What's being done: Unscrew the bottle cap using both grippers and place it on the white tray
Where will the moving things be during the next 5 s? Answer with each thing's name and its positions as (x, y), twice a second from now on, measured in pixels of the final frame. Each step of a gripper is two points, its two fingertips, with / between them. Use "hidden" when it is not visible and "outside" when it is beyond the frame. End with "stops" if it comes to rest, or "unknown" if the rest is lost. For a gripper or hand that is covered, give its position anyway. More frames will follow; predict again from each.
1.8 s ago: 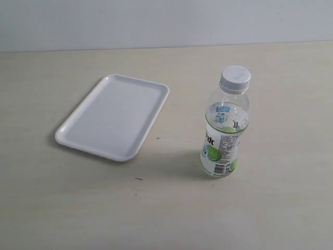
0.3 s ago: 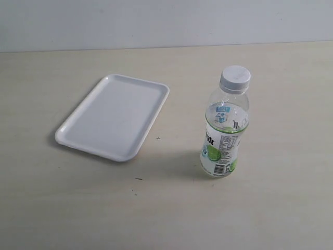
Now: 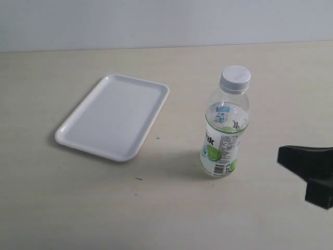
right gripper: (278, 158)/(281, 149) (248, 193)/(266, 172) (228, 198)/(255, 172) (228, 174)/(255, 151) (232, 173)/(258, 152) (235, 179)/(256, 163) (241, 184)/(258, 175) (243, 177)/(271, 161) (229, 172)/(261, 145) (218, 167)/(252, 136) (210, 162)/(246, 132)

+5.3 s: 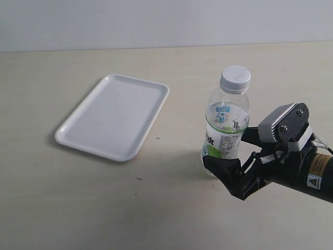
clear plastic bottle with lime label: (225, 130) (225, 130) (225, 129) (216, 120) (204, 110) (198, 108) (200, 116) (200, 118) (200, 118) stops
white bottle cap: (235, 78) (235, 78) (235, 76) (220, 66) (201, 53) (189, 51) (187, 61) (186, 63) stops
right gripper: (203, 160)/(238, 133) (203, 153)/(238, 126) (199, 143)/(234, 119) (193, 134)/(223, 112) (186, 126)/(212, 104) (183, 126)/(206, 104) (186, 135)/(207, 111) (187, 136)/(208, 112) stops

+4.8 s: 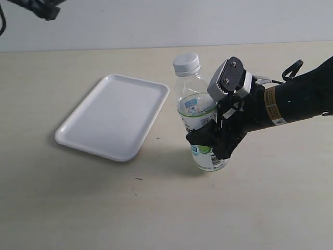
white bottle cap: (186, 63) (184, 66) (182, 69) (182, 72) (181, 73) (181, 73) (181, 73) (181, 71) (178, 70) stops
left gripper: outside outside (155, 47)/(163, 43) (174, 66)/(187, 68) (163, 65)/(193, 71) (158, 69)/(191, 79) (167, 74)/(191, 80) (170, 75)/(193, 78) (165, 79)/(191, 74) (164, 82)/(191, 70) (158, 82)/(201, 64)
right gripper: (187, 137)/(208, 114) (187, 141)/(207, 116) (187, 143)/(207, 118) (187, 144)/(207, 119) (188, 145)/(207, 120) (188, 145)/(207, 120) (188, 145)/(207, 119) (187, 144)/(207, 119) stops

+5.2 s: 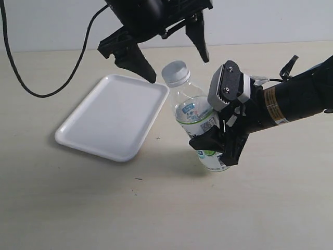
left gripper: (153, 81)/(207, 61) (160, 63)/(200, 80) (177, 92)/(180, 47) (171, 88)/(178, 52) (177, 82)/(178, 60) (175, 81)/(180, 63) (166, 80)/(190, 68) (165, 81)/(194, 67) (163, 83)/(203, 63) (162, 86)/(204, 54) (168, 89)/(186, 43)

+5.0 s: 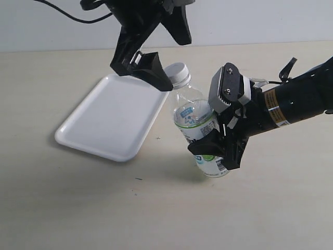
clear plastic bottle with lime label: (198, 126) (198, 126) (198, 126) (198, 126) (198, 126) (198, 126) (198, 126) (198, 126) (200, 124) (198, 116) (200, 99)
white bottle cap: (176, 74) (176, 73) (176, 74) (176, 74) (176, 74) (176, 73) (176, 73) (176, 72) (182, 67) (194, 24) (128, 20)
left gripper: (168, 89)/(186, 43) (170, 85)/(184, 54) (174, 85)/(188, 52) (175, 85)/(187, 52) (174, 85)/(185, 55) (173, 85)/(183, 58) (172, 85)/(181, 61) (181, 80)/(174, 60) (167, 74)/(194, 65) (185, 34)/(208, 19) (120, 24)/(140, 23)
right gripper: (188, 148)/(208, 121) (188, 147)/(208, 121) (188, 147)/(208, 121) (188, 147)/(208, 121) (188, 147)/(208, 121) (188, 147)/(208, 121) (188, 147)/(208, 121) (188, 147)/(208, 121) (189, 146)/(209, 120) (186, 140)/(207, 115) (185, 120)/(210, 99)

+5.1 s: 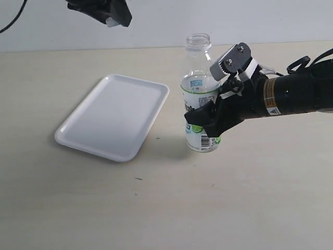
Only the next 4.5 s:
clear plastic bottle with lime label: (200, 95) (208, 87) (212, 85) (212, 85) (212, 85) (212, 85) (212, 85) (212, 83) (216, 87) (221, 113)
white bottle cap: (114, 20) (116, 58) (119, 88) (118, 102) (118, 105) (118, 107) (118, 108) stops
left gripper: (107, 22)/(127, 24) (112, 56)/(126, 63) (114, 86)/(127, 92) (114, 100)/(126, 107) (114, 104)/(126, 111) (113, 105)/(126, 112) (109, 106)/(127, 116) (111, 99)/(131, 106) (117, 86)/(130, 82) (105, 75)/(115, 75)
right gripper: (185, 116)/(210, 95) (190, 106)/(219, 87) (194, 104)/(223, 85) (194, 104)/(223, 85) (194, 104)/(223, 85) (194, 104)/(223, 85) (194, 104)/(223, 85) (193, 102)/(222, 83) (196, 105)/(227, 85) (200, 131)/(232, 109)

